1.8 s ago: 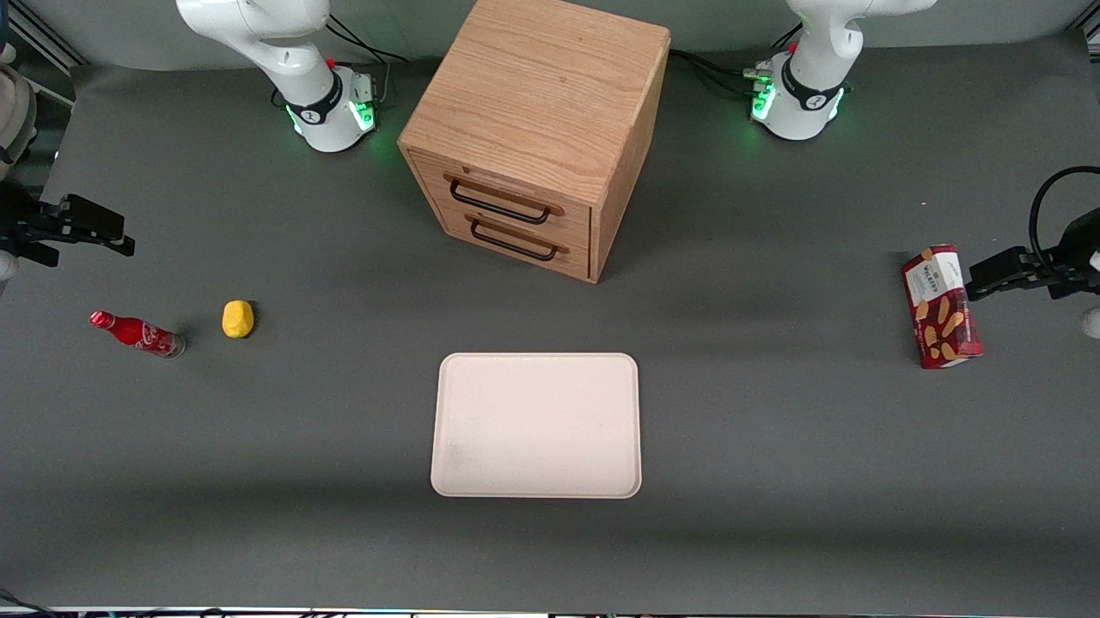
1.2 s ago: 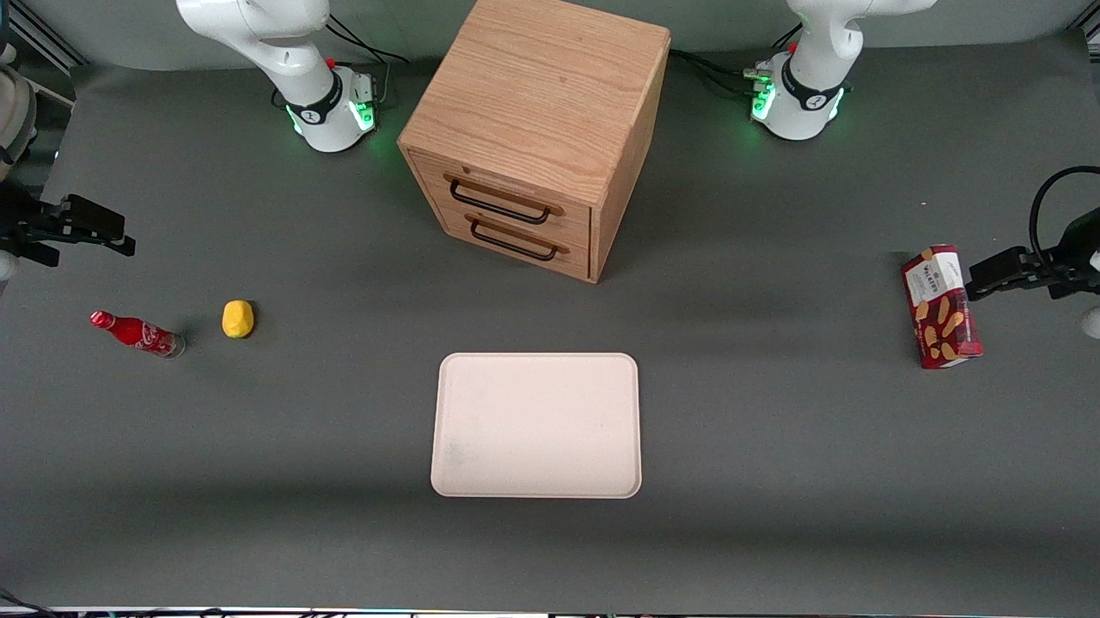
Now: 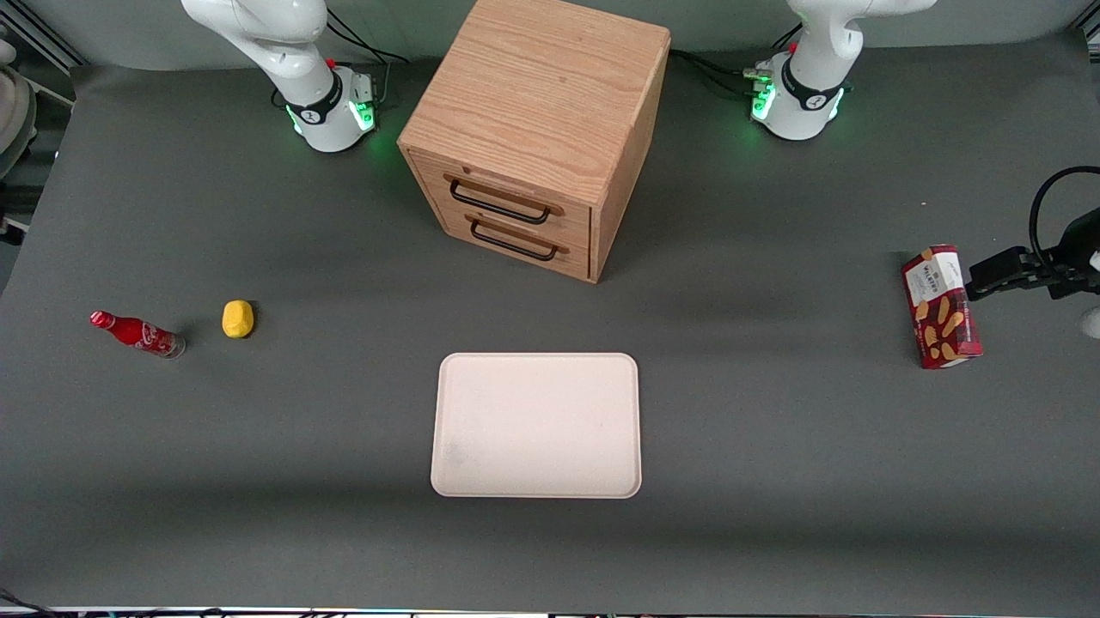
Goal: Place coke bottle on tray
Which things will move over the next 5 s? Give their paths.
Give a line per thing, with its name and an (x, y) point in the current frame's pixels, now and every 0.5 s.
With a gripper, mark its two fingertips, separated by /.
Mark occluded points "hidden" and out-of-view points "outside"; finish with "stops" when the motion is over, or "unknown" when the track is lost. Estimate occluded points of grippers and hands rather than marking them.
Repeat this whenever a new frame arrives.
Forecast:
gripper: outside/(25, 241) outside outside (9, 282)/(68, 271) (51, 291)/(104, 279) (68, 306)/(119, 295) (89, 318)/(136, 306) (92, 322)/(139, 309) (87, 327)/(136, 313) (103, 327)/(130, 319) (110, 327)/(126, 322)

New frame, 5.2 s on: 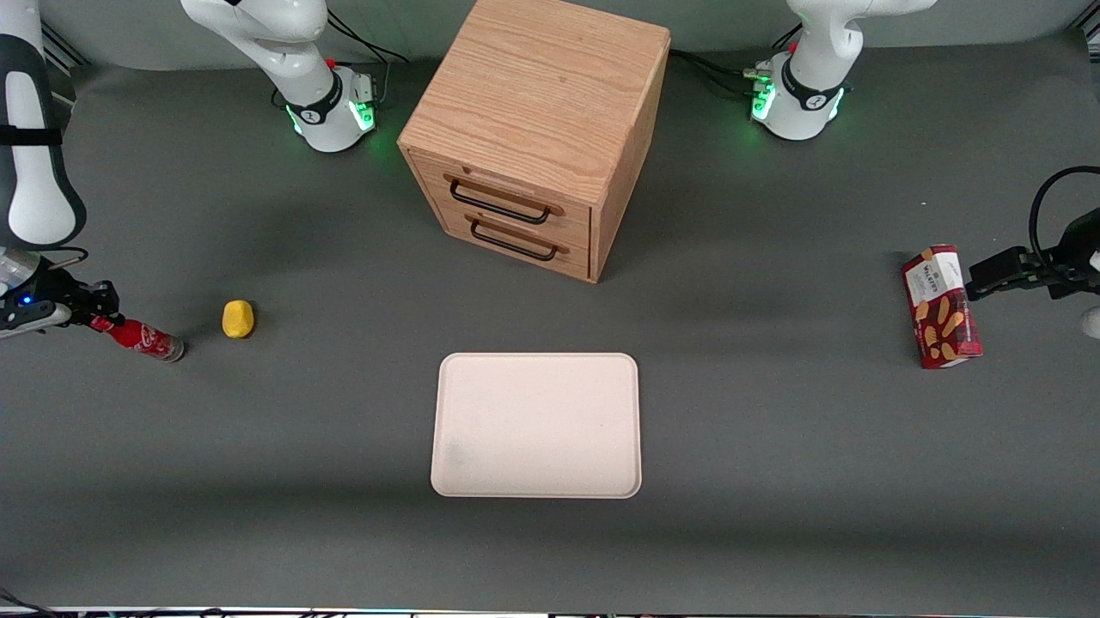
red coke bottle: (141, 338) (89, 320) (10, 261) (54, 255) (105, 253) (172, 259) (277, 288) (382, 317) (444, 376) (453, 422) (454, 433)
gripper: (106, 328)/(122, 323) (49, 313)/(67, 305) outside outside outside (148, 243)/(173, 234) (316, 256)/(340, 251) (374, 282)/(398, 279) (421, 366)/(442, 364) (431, 416)/(450, 415) (434, 424)/(452, 423)

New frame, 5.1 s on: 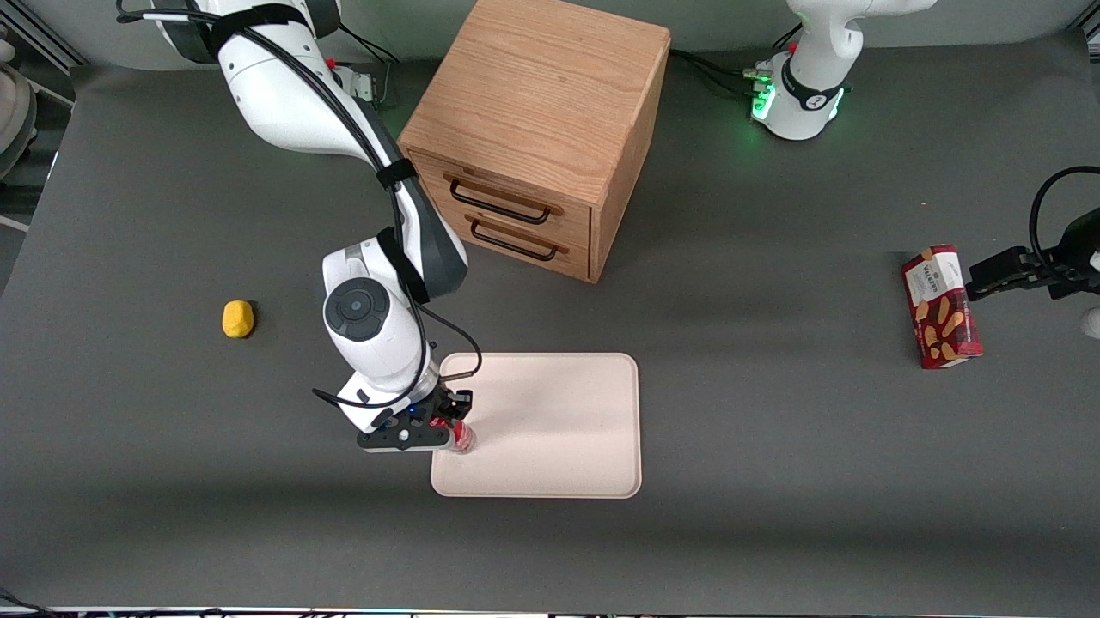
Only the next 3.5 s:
gripper: (434, 424)/(452, 424) (422, 423)/(466, 421) (407, 402)/(462, 400) (369, 316)/(432, 313) (314, 250)/(384, 246) (227, 239)/(296, 237) (113, 220)/(178, 214) (105, 242)/(167, 234)

